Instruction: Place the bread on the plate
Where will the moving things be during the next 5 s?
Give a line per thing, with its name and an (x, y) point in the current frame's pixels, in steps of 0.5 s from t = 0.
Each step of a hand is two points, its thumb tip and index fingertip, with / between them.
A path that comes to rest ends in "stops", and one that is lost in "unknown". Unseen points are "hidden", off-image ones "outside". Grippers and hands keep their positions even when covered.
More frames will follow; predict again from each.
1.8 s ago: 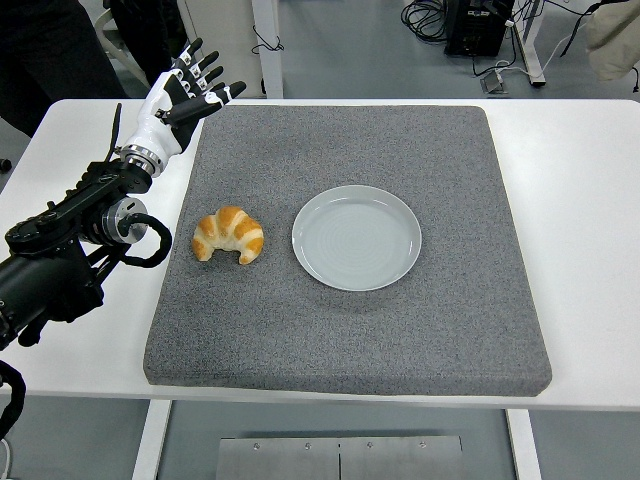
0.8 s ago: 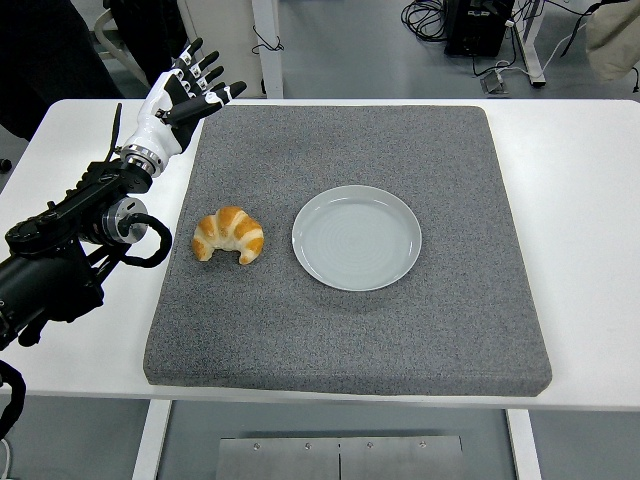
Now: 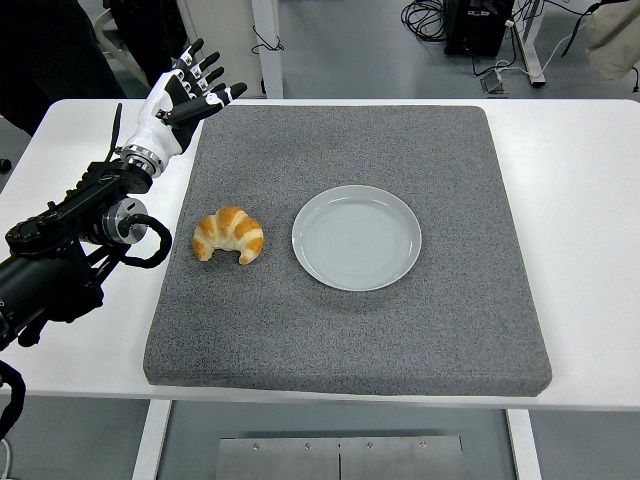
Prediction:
croissant: (229, 233) (229, 233) (229, 233) (229, 233) (229, 233) (229, 233) (229, 233) (230, 232) (231, 229) (234, 219) (230, 161)
white and black robot hand: (245, 87)/(202, 42) (248, 79)/(204, 24) (266, 115)/(232, 41) (271, 195)/(264, 105) (235, 238)/(248, 149) (223, 253)/(242, 165) (233, 253)/(252, 170) (241, 254)/(261, 175) (243, 250)/(263, 203) (245, 239)/(265, 203) (242, 182)/(262, 148)

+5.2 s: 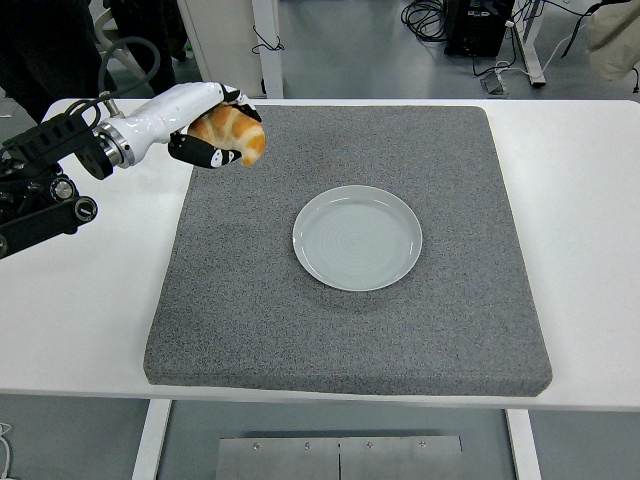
croissant: (227, 133) (213, 54) (260, 64) (367, 113) (379, 197) (362, 224) (350, 236) (346, 236) (347, 233) stops
white and black robot hand: (240, 155)/(260, 120) (228, 79)/(250, 39) (274, 89)/(299, 50) (376, 134)/(405, 99) (385, 215)/(416, 186) (368, 243)/(396, 215) (357, 254)/(383, 227) (354, 254)/(379, 226) (356, 251)/(383, 215) (357, 253)/(389, 193) (362, 244)/(386, 163)

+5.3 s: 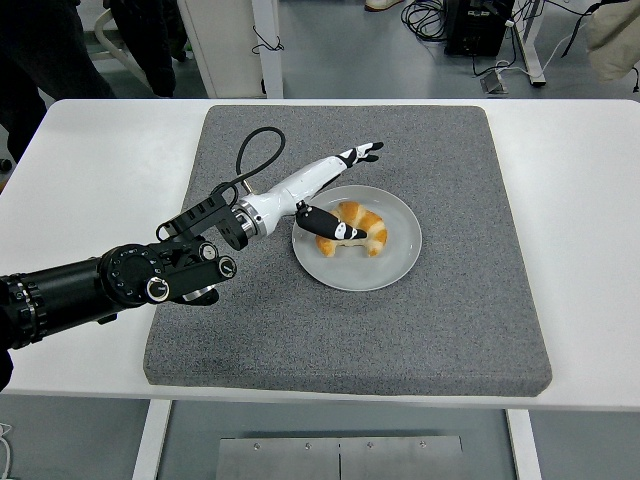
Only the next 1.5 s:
white and black robot hand: (366, 235)/(382, 145) (335, 130)/(317, 43) (260, 76)/(223, 18) (221, 89)/(184, 45)

